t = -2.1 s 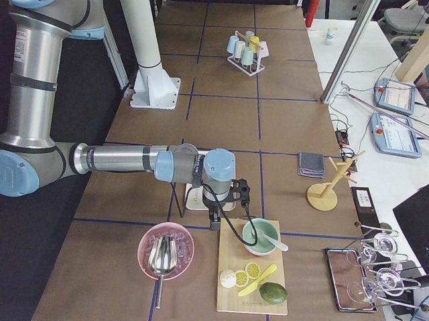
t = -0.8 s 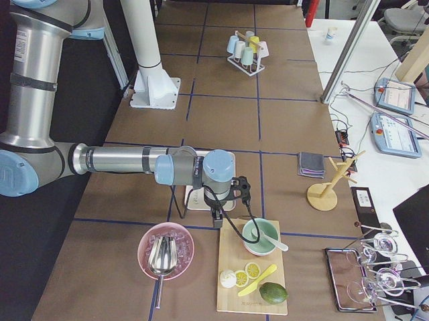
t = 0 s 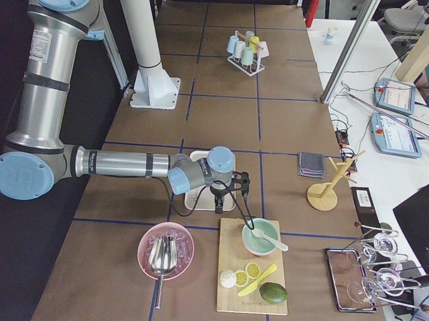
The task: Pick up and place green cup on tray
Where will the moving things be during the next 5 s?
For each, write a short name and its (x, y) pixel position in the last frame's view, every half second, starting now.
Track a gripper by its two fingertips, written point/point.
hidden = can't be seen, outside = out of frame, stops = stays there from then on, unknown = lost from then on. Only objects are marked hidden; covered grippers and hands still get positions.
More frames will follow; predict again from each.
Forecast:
cream rectangular tray: (210, 180) (210, 180) (210, 180) (210, 180) (210, 180) (212, 175) (215, 168) (218, 156) (221, 131) (224, 106) (225, 94)
robot's right gripper: (220, 189)/(219, 210) (218, 195)/(218, 215) (214, 197)/(214, 215) (212, 199)/(212, 215) (211, 201)/(212, 215) (211, 203)/(211, 213) (212, 206)/(212, 207) (224, 175)/(224, 176) (230, 138)/(230, 139) (227, 114)/(227, 115) (224, 111)/(224, 111)

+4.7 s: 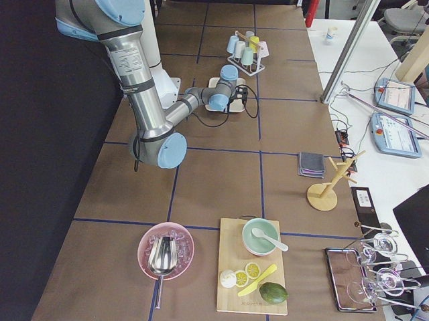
robot's left gripper: outside outside outside outside (240, 6)/(232, 9) (240, 27)/(228, 33) (243, 42)/(229, 50) (250, 54)/(237, 58) (252, 60)/(241, 60) (250, 57)/(240, 54) (247, 62)/(237, 57)
robot's right gripper: (225, 111)/(225, 112) (224, 110)/(224, 111) (223, 105)/(222, 114) (228, 113)/(225, 128) (231, 129)/(229, 146) (229, 143)/(228, 161) (228, 150)/(228, 168) (227, 156)/(227, 174) (226, 158)/(225, 177) stops

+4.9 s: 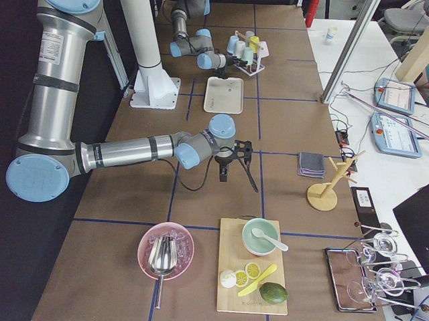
light green cup: (247, 56) (247, 56) (247, 56) (247, 56) (247, 56) (247, 56) (247, 56) (248, 54) (248, 47) (249, 40) (246, 30)
robot's left gripper: (247, 61)/(237, 56) (249, 61)/(239, 56) (251, 59)/(241, 54) (252, 59)/(242, 53) (252, 58)/(243, 53) (252, 58)/(243, 53) (253, 58)/(244, 53) (253, 57)/(245, 53) (255, 53)/(248, 50) (254, 41)/(247, 40) (252, 30)/(246, 31)

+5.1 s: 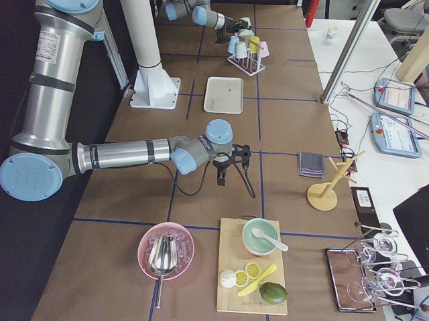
light green cup: (245, 27) (242, 42) (239, 57) (235, 72) (232, 77) (229, 82) (226, 86) (225, 88) stops
robot's left gripper: (251, 27)/(243, 30) (244, 31)/(237, 40) (242, 50)/(236, 57) (240, 70)/(235, 75) (234, 79)/(229, 84) (229, 83)/(224, 89) stops

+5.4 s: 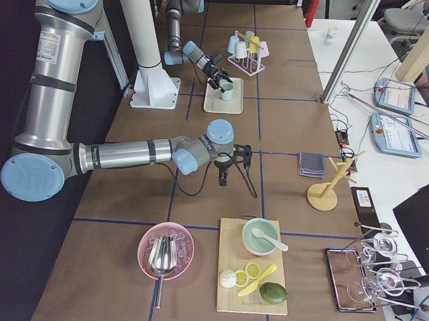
robot's left gripper: (232, 82)/(225, 90) (232, 67)/(224, 74) (242, 51)/(234, 60) (257, 41)/(250, 50) (267, 22)/(262, 30) (261, 7)/(257, 14) outside/(249, 4) outside/(243, 3) outside/(240, 2) outside/(238, 0) outside
robot's right gripper: (226, 163)/(224, 182) (226, 163)/(224, 182) (228, 166)/(227, 186) (230, 177)/(230, 198) (229, 179)/(230, 200) (230, 183)/(230, 204) (228, 195)/(229, 217) (227, 201)/(228, 224) (228, 199)/(230, 222) (225, 202)/(227, 226) (224, 203)/(226, 227)

